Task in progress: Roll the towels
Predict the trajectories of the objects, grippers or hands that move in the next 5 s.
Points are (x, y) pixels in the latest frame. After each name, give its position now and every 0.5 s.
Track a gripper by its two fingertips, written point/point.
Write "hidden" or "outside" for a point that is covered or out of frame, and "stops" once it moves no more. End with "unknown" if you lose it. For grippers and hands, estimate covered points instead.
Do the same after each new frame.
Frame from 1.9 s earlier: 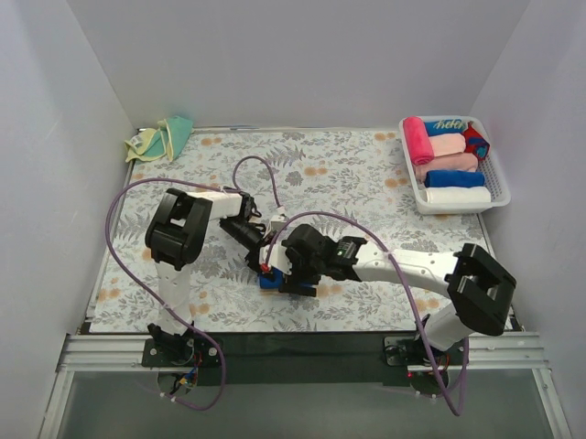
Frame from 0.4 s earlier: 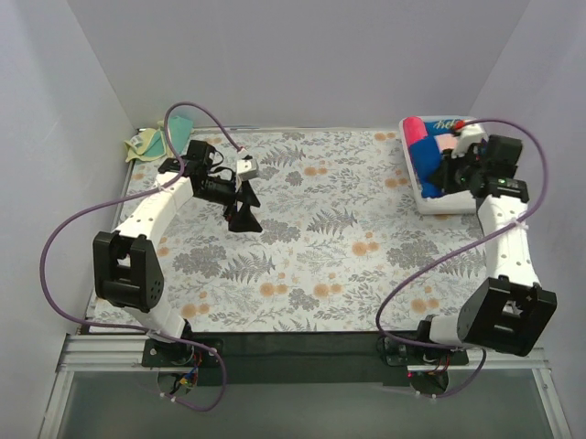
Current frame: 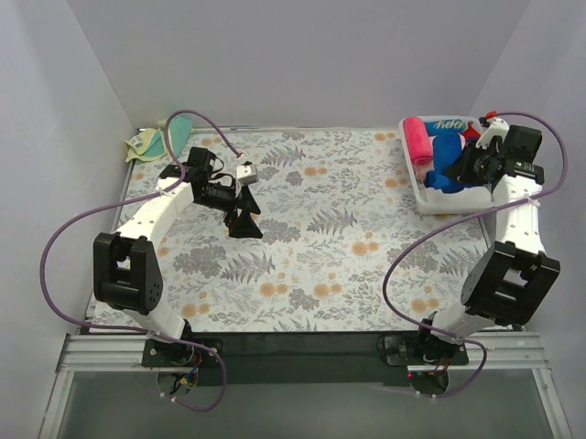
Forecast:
blue rolled towel: (446, 164) (434, 174) (430, 177) (424, 178) stops
yellow and teal towel: (162, 140) (162, 140) (162, 140) (162, 140) (162, 140) (162, 140) (162, 140) (198, 164) (244, 194) (278, 219) (281, 222)
robot's left gripper: (261, 213)/(264, 236) (261, 216)/(264, 239) (261, 219)/(263, 241) (260, 220)/(263, 242) (255, 213)/(261, 236) (183, 156)/(206, 175) (155, 155)/(173, 161) (168, 154)/(178, 157) (218, 165)/(220, 166) (314, 181)/(319, 198) (230, 179)/(237, 186)
robot's right gripper: (447, 172)/(453, 173) (438, 182)/(443, 182) (433, 186)/(438, 186) (423, 190)/(428, 190) (422, 183)/(443, 182) (406, 172)/(438, 162) (394, 187)/(424, 173) (390, 192)/(418, 180) (387, 193)/(413, 181) (386, 203)/(406, 194) (374, 241)/(385, 234)

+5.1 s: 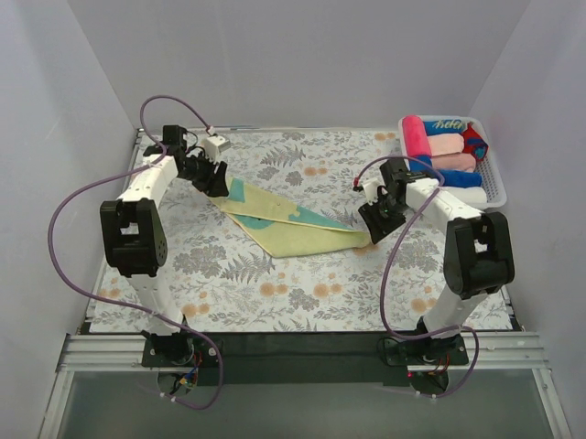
yellow and teal towel: (281, 222) (281, 222) (281, 222) (281, 222) (282, 222) (281, 187) (281, 133) (286, 230) stops
robot's left gripper: (221, 187)/(229, 194) (210, 197)/(218, 201) (216, 208)/(223, 210) (222, 209)/(228, 210) (224, 203)/(225, 203) (212, 136)/(214, 137) (196, 139)/(198, 140) (211, 257)/(212, 258) (194, 249)/(201, 257) (210, 252)/(212, 254) (211, 259)/(212, 260)
robot's right gripper: (374, 242)/(383, 235) (368, 241)/(373, 237) (367, 240)/(368, 239) (367, 240)/(368, 239) (367, 237)/(368, 236) (371, 173)/(372, 172) (373, 134)/(374, 133) (368, 253)/(369, 251) (370, 256)/(374, 241) (360, 257)/(361, 255) (364, 258)/(365, 257)

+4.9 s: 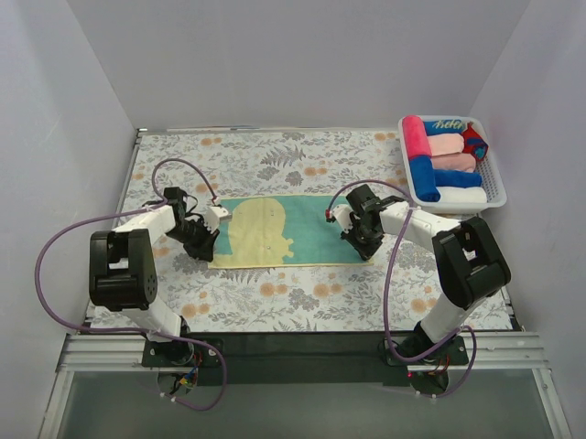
robot's left gripper: (211, 259)/(213, 260) (194, 259)/(195, 260) (204, 252)/(205, 255) (213, 267)/(214, 269) (208, 270)/(209, 272) (216, 254)/(218, 256) (206, 261)/(207, 263) (202, 263)/(204, 265) (200, 262)/(203, 267) (204, 212)/(208, 217) (206, 197)/(213, 203)
robot's right gripper: (364, 258)/(365, 257) (363, 260)/(364, 259) (359, 269)/(359, 268) (360, 269)/(361, 268) (362, 269)/(362, 268) (361, 269)/(362, 268) (362, 269)/(363, 268) (360, 271)/(361, 270) (360, 277)/(363, 271) (350, 225)/(354, 221) (362, 203)/(367, 199)

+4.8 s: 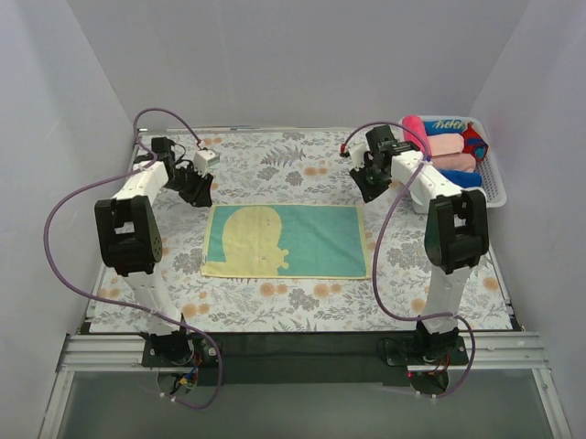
robot's left gripper: (207, 200)/(212, 204) (205, 196)/(214, 203) (205, 199)/(214, 206) (208, 194)/(215, 199) (212, 202)/(217, 206) (214, 205)/(216, 206) (208, 187)/(210, 188) (202, 208)/(203, 210) (206, 256)/(206, 257) (200, 233)/(201, 235) (200, 239)/(200, 241)
robot's right gripper: (364, 202)/(368, 199) (358, 208)/(366, 202) (357, 209)/(358, 209) (357, 209)/(358, 209) (357, 209)/(358, 209) (358, 209)/(358, 209) (361, 194)/(362, 194) (365, 215)/(366, 214) (363, 246)/(364, 246) (362, 240)/(362, 239) (359, 251)/(360, 250)

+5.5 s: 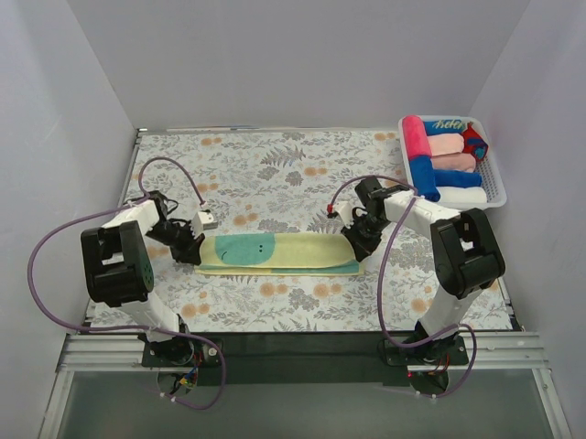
robot's left gripper: (200, 261)/(200, 263) (194, 241)/(195, 243) (197, 265)/(198, 267) (195, 239)/(199, 247) (200, 241)/(202, 244) (193, 242)/(200, 249) (200, 244)/(202, 246) (197, 236)/(198, 237) (195, 236)/(202, 239) (200, 239)/(204, 240) (200, 241)/(204, 242)
robot's right gripper: (358, 259)/(359, 259) (358, 246)/(359, 246) (359, 266)/(359, 265) (349, 252)/(355, 243) stops

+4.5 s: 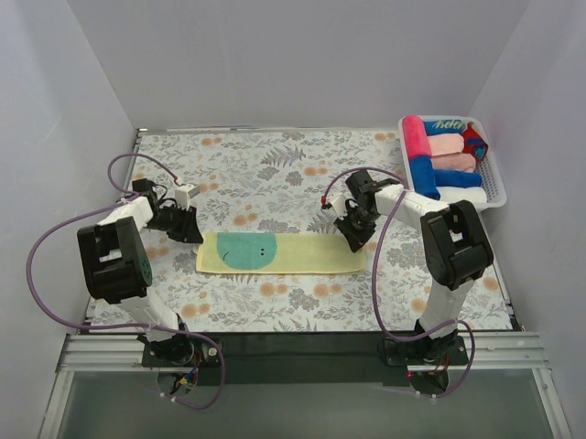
yellow and teal towel: (280, 253) (279, 250) (278, 246) (279, 246) (279, 246) (281, 243) (283, 239) (283, 239) (282, 241) (278, 236) (278, 236)
robot's left gripper: (200, 239)/(204, 240) (200, 241)/(204, 242) (195, 225)/(197, 226) (195, 227)/(198, 228) (195, 220)/(200, 223) (215, 245)/(217, 246) (249, 183)/(255, 187) (242, 194)/(248, 202) (260, 244)/(261, 260) (279, 307)/(274, 322) (287, 303)/(284, 314)
robot's right gripper: (353, 251)/(356, 247) (353, 251)/(356, 247) (353, 250)/(356, 247) (353, 250)/(355, 247) (353, 248)/(355, 245) (349, 264)/(351, 261) (310, 303)/(311, 297) (318, 280)/(319, 276) (302, 308)/(304, 305) (318, 268)/(324, 262) (332, 256)/(339, 250)

